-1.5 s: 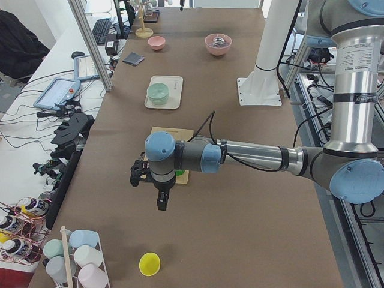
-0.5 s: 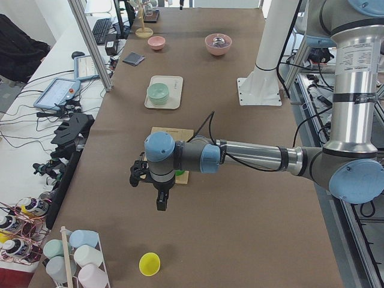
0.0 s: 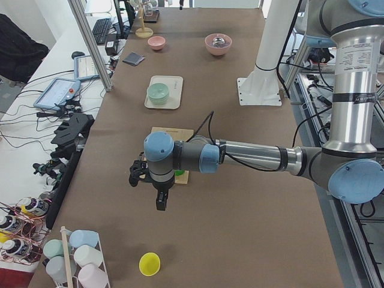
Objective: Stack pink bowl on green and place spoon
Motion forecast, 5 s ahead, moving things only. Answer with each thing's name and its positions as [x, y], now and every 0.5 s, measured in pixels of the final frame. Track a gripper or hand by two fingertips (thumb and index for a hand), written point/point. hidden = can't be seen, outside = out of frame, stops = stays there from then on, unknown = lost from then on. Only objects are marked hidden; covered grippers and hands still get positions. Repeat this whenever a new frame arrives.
robot's left gripper: [163, 207]/[167, 185] [163, 207]/[167, 186] [163, 208]/[167, 186] [163, 209]/[167, 187] [162, 208]/[166, 187] [157, 202]/[162, 181] [156, 201]/[162, 180] [156, 199]/[160, 178] [153, 195]/[158, 174] [151, 192]/[155, 171] [150, 195]/[154, 174]
robot's right gripper: [181, 10]/[182, 7] [181, 10]/[182, 7] [181, 10]/[182, 7] [181, 10]/[182, 7] [181, 10]/[182, 7] [181, 10]/[182, 7] [179, 10]/[180, 7] [177, 11]/[178, 8] [168, 17]/[169, 13] [163, 29]/[165, 24] [160, 35]/[162, 30]

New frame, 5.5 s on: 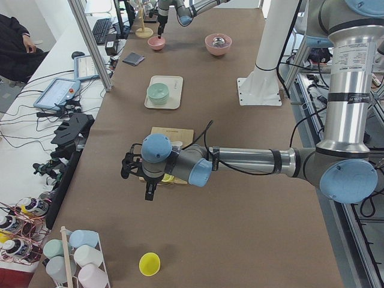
person's hand: [28, 51]/[32, 52] [19, 45]/[23, 48] [11, 40]/[15, 43] [22, 43]/[26, 46] [33, 47]/[37, 49] [43, 50]/[48, 52] outside outside outside outside [46, 52]/[48, 53]
robot's left gripper: [150, 195]/[154, 174] [150, 195]/[154, 174] [150, 195]/[154, 174] [149, 194]/[154, 173] [150, 167]/[155, 149] [159, 144]/[163, 130] [165, 141]/[168, 128] [165, 143]/[168, 131] [164, 147]/[167, 137] [164, 147]/[167, 138] [165, 146]/[166, 141]

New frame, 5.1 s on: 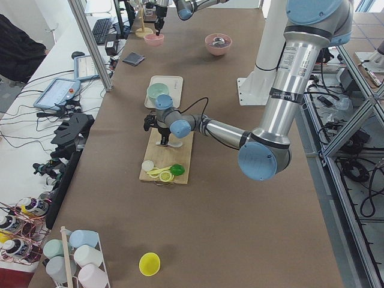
small pink bowl: [154, 40] [154, 41] [154, 44] [156, 59] [158, 73] [159, 80] [158, 82] [158, 83] hidden hidden hidden
white spoon: [170, 144] [165, 137] [159, 131] [158, 129] [157, 126] [156, 126] [156, 126] [156, 127] [154, 119] [153, 110] [151, 101]
robot's left gripper: [165, 146]/[166, 141] [165, 143]/[166, 141] [156, 133]/[157, 131] [153, 127]/[154, 124] [153, 127]/[153, 124] [153, 127]/[153, 124] [153, 128]/[153, 125] [152, 129]/[153, 126] [153, 129]/[153, 126] [152, 125]/[152, 123] [149, 98]/[149, 95]
robot's right gripper: [157, 36]/[157, 36] [157, 36]/[157, 36] [158, 40]/[158, 40] [158, 58]/[159, 58] [160, 72]/[160, 72] [161, 77]/[162, 77] [160, 78]/[161, 77] [160, 79]/[160, 79] [160, 80]/[161, 80] [155, 76]/[160, 74] [153, 69]/[157, 67]

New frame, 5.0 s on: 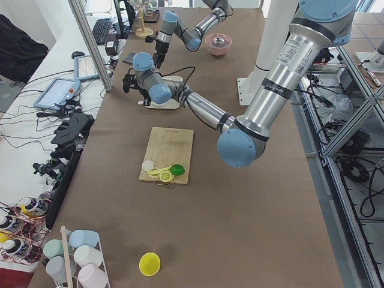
white spoon: [151, 103] [150, 84] [151, 85] [152, 89] hidden hidden hidden hidden hidden [152, 91] [152, 91]
robot's left gripper: [149, 101]/[149, 98] [147, 83]/[147, 81] [147, 83]/[148, 80] [149, 86]/[150, 83] [140, 86]/[142, 72] [125, 106]/[129, 90] [130, 154]/[137, 137] [144, 194]/[151, 176] [148, 205]/[153, 186] [145, 207]/[150, 187] [146, 205]/[150, 185]
robot's right gripper: [153, 70]/[157, 68] [152, 65]/[156, 63] [152, 65]/[156, 63] [151, 64]/[156, 62] [150, 55]/[154, 53] [154, 37]/[157, 34] [171, 25]/[172, 19] [178, 13]/[179, 8] [180, 7]/[181, 2] stops

